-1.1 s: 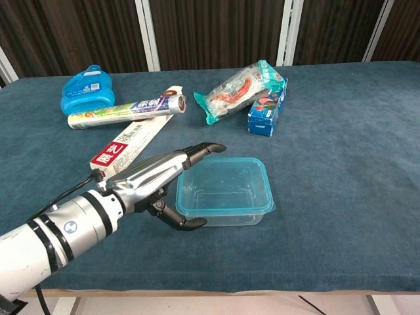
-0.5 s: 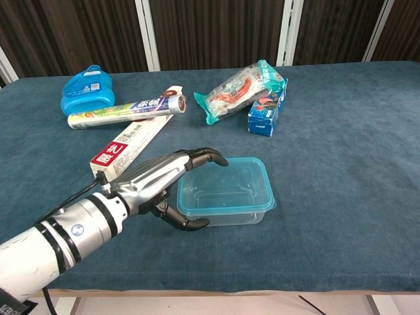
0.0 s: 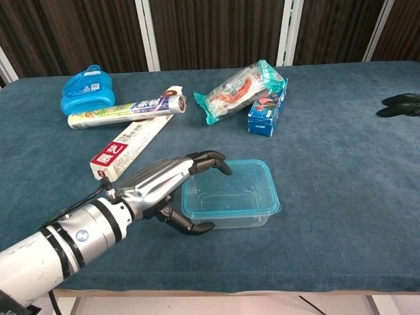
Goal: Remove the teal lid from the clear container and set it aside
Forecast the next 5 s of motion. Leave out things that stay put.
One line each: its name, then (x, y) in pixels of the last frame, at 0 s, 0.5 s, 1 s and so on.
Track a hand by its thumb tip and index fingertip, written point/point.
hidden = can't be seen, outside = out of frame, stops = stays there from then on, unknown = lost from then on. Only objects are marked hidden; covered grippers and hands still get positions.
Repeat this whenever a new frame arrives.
teal plastic lid: (230, 188) (230, 188) (227, 188) (226, 188) (226, 188) (226, 186) (221, 183) (221, 185) (223, 183) (225, 169) (227, 146)
clear plastic container: (229, 196) (229, 196) (226, 196) (225, 196) (225, 196) (225, 195) (221, 193) (222, 196) (224, 198) (223, 192) (199, 174)
left robot hand: (215, 225)/(232, 174) (214, 225)/(232, 175) (211, 225)/(230, 175) (211, 225)/(229, 175) (211, 224)/(229, 175) (209, 224)/(228, 175) (206, 222)/(224, 173) (205, 225)/(225, 175) (209, 223)/(228, 170) (210, 204)/(225, 140) (186, 180)/(201, 109)
right robot hand: (419, 199)/(377, 114) (283, 223)/(264, 193) (264, 219)/(253, 199) (264, 217)/(254, 197) (263, 215)/(255, 196) (261, 204)/(255, 184) (251, 196)/(244, 177) (244, 198)/(239, 181) (239, 202)/(248, 192) (235, 190)/(250, 181) (235, 169)/(255, 161)

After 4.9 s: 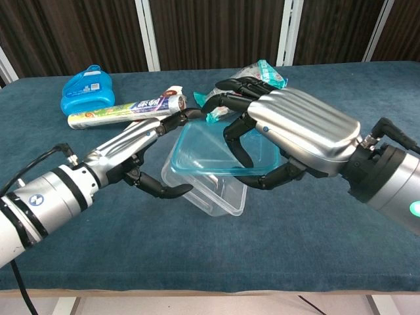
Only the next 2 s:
teal plastic lid: (225, 148) (264, 138) (330, 142) (334, 177) (333, 182)
clear plastic container: (206, 176) (183, 175) (177, 182) stops
left robot hand: (193, 186)/(209, 114) (153, 175)/(171, 106) (106, 189)/(134, 117) (71, 180)/(96, 106) (26, 184)/(58, 108)
right robot hand: (234, 176)/(251, 167) (270, 151)/(292, 145) (336, 155)/(348, 136) (358, 208)/(329, 133) (406, 222)/(348, 131)

